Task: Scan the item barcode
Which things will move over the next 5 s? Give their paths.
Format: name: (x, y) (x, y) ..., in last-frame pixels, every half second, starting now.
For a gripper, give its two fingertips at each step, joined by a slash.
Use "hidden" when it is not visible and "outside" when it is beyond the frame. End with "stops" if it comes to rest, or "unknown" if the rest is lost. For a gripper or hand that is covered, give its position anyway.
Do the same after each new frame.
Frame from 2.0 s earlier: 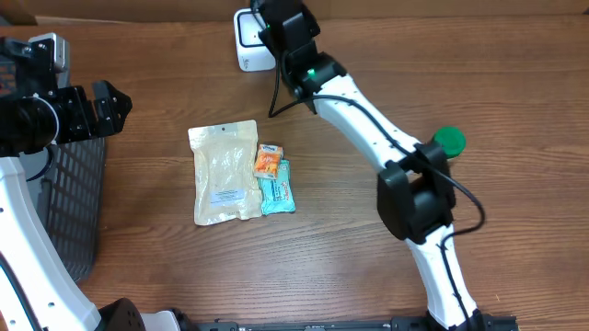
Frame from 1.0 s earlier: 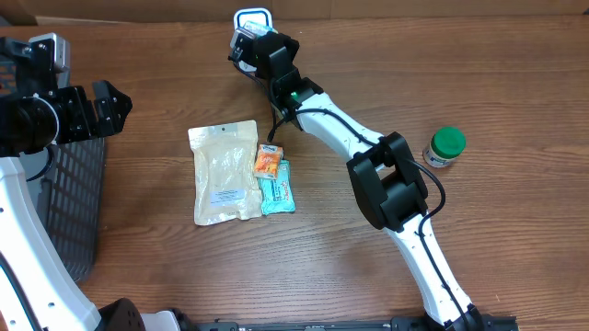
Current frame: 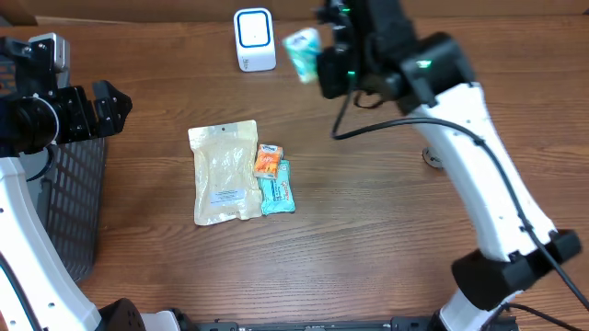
small green tissue pack: (303, 54) (350, 111) (390, 160) (396, 168) (397, 167) (397, 167) hidden hidden hidden hidden (397, 167)
small orange tissue pack: (268, 161) (268, 161) (268, 161) (268, 161) (268, 161) (268, 161) (268, 161) (268, 159) (268, 155) (268, 151) (307, 147)
robot's right gripper: (325, 74)/(325, 74) (382, 134)/(382, 134) (394, 166)/(399, 167) (384, 153)/(398, 156) (339, 164)/(351, 164) (331, 140)/(342, 140) (282, 169)/(295, 169) (270, 173)/(284, 175) (271, 160)/(282, 162) (276, 160)/(276, 160) (321, 150)/(323, 150)

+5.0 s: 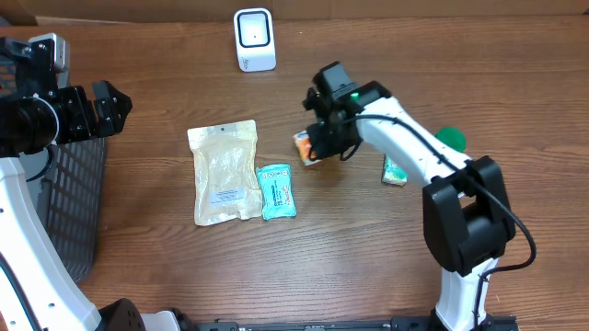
small orange tissue pack: (307, 147) (333, 150) hidden hidden hidden (336, 126) (319, 110) (302, 93) (283, 75) (289, 17) hidden
robot's right gripper: (321, 150)/(323, 150) (312, 147)/(323, 145) (302, 176)/(310, 176) (347, 148)/(350, 150) (344, 121)/(352, 124) (336, 129)/(345, 134) (340, 136)/(345, 139) (330, 140)/(330, 140) (295, 89)/(295, 89) (296, 30)/(296, 30) (283, 2)/(283, 2)

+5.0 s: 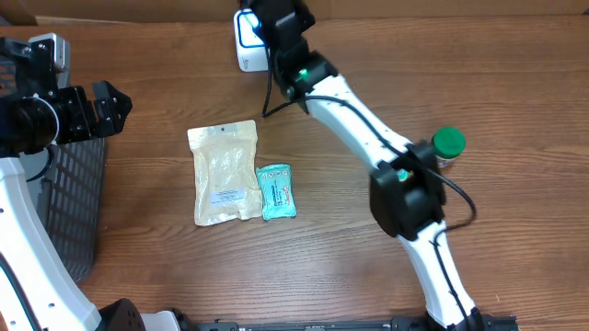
small orange tissue pack: hidden (264, 18) (261, 21) (260, 34) (312, 82) (377, 139) (376, 146) stops
robot's right gripper: (283, 2)/(283, 2) (277, 24)/(277, 24) (273, 28)/(273, 28) (278, 45)/(278, 45) (374, 97)/(374, 97) (383, 144)/(384, 144) (380, 152)/(397, 155) (371, 129)/(390, 131) (355, 137)/(374, 137) (355, 137)/(374, 137) (352, 133)/(371, 132)

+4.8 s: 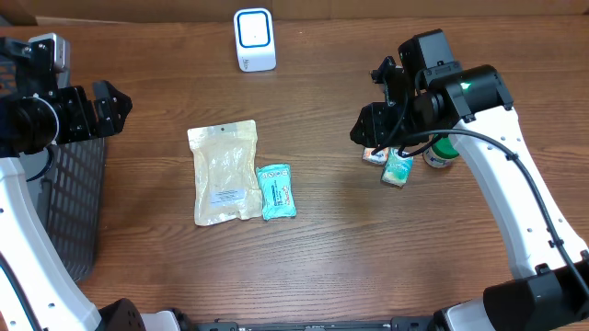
teal wet wipes packet: (276, 192) (276, 192) (276, 192) (276, 192) (276, 192) (278, 184) (282, 168) (280, 168) (284, 162) (317, 141) (329, 146)
robot's right gripper: (355, 137)/(374, 136) (327, 128)/(346, 126) (292, 154)/(312, 152) (284, 177)/(300, 176) (253, 210)/(261, 207) (289, 200)/(301, 199) (307, 158)/(322, 159) (286, 167)/(304, 174) (301, 171)/(301, 171) (328, 134)/(328, 134) (336, 144)/(336, 144)

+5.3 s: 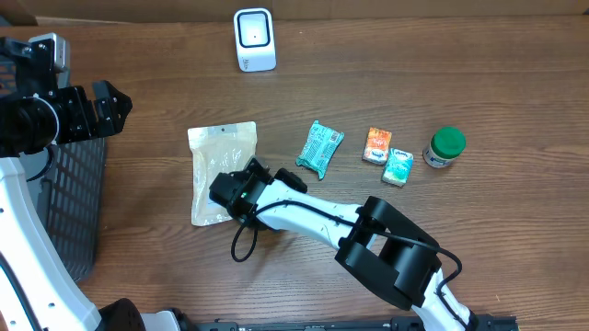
teal wet wipes packet: (319, 149) (319, 149) (319, 150) (321, 150) (325, 150) (329, 150) (318, 153) (306, 124) (315, 125) hidden hidden
robot's right gripper: (295, 194)/(301, 185) (291, 162)/(319, 150) (274, 137)/(297, 134) (289, 166)/(312, 164) (325, 150)/(347, 153) (340, 157)/(355, 164) (335, 159)/(335, 159) (328, 130)/(328, 130) (337, 128)/(337, 128) outside (297, 3)/(297, 3)

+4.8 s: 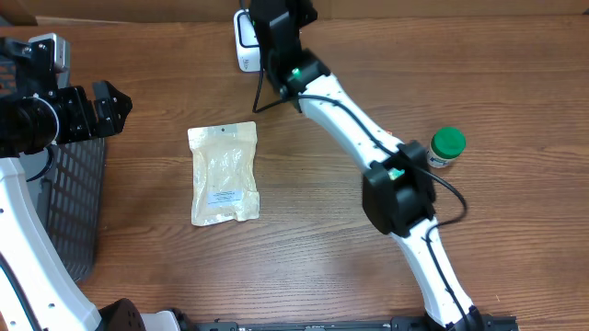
teal wet wipes packet: hidden (284, 6) (270, 7) (300, 13) (337, 69) (378, 135) (389, 152) (394, 158) stops
robot's right gripper: outside (290, 11)/(290, 11) (276, 10)/(276, 9) (306, 15)/(306, 15) (365, 70)/(365, 70) (396, 141)/(396, 141) (390, 141)/(412, 144) (401, 99)/(433, 99) stops

